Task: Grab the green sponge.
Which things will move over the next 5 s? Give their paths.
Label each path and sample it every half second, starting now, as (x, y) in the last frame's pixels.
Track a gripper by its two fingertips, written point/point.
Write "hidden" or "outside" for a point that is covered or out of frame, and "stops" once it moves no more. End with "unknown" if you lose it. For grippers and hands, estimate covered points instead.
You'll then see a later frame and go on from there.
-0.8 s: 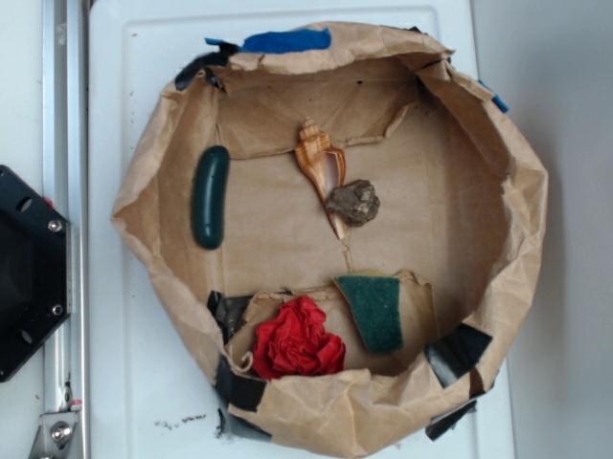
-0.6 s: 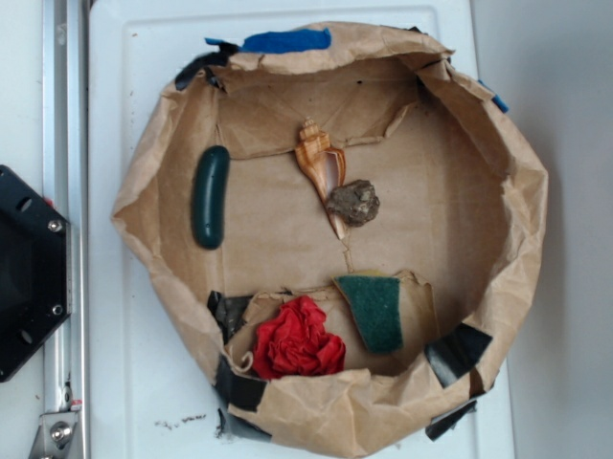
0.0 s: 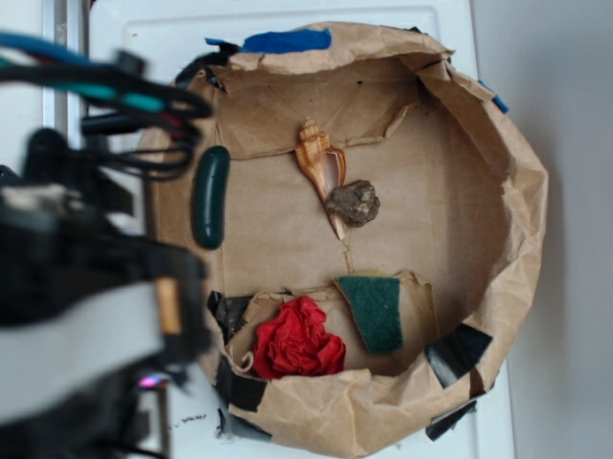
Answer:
red crumpled paper: (298, 342) hidden hidden hidden hidden (298, 342) (301, 346) (307, 357) (308, 372) (300, 380) (301, 382)
black robot gripper: (196, 320)/(134, 244) (340, 284)/(266, 220) (395, 253)/(321, 191) (395, 252)/(322, 191) (397, 244)/(326, 189) (398, 236)/(330, 187) (395, 266)/(327, 222) (397, 301)/(330, 263) (390, 323)/(335, 297) (377, 321)/(344, 308) (379, 310)/(347, 298)

